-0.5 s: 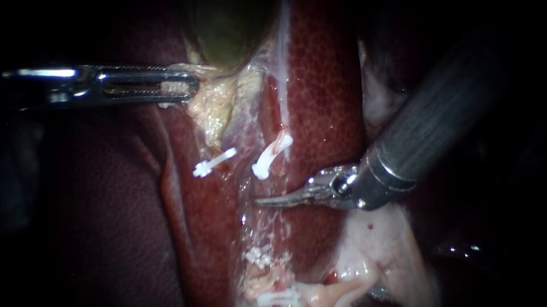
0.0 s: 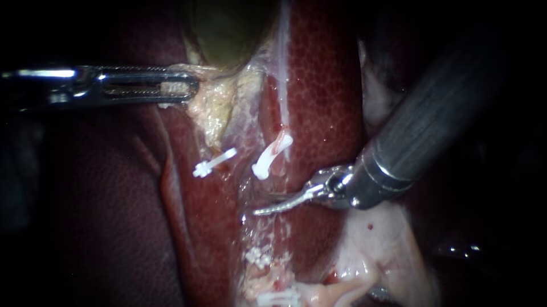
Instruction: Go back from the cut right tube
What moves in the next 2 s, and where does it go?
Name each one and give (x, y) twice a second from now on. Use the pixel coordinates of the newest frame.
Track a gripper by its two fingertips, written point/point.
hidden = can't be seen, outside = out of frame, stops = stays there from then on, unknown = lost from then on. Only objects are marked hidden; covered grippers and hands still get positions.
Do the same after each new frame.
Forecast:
tissue tube with white clip: (212, 118) (211, 118) (210, 118) (219, 124) (238, 138)
left gripper (forceps): (199, 87)/(193, 78) (197, 87)/(191, 78) (197, 87)/(191, 78) (208, 93)/(203, 84) (234, 117)/(229, 108)
right gripper (scissors): (256, 200)/(253, 212) (266, 195)/(266, 218) (312, 171)/(321, 208) (327, 153)/(336, 194) (326, 151)/(335, 193)

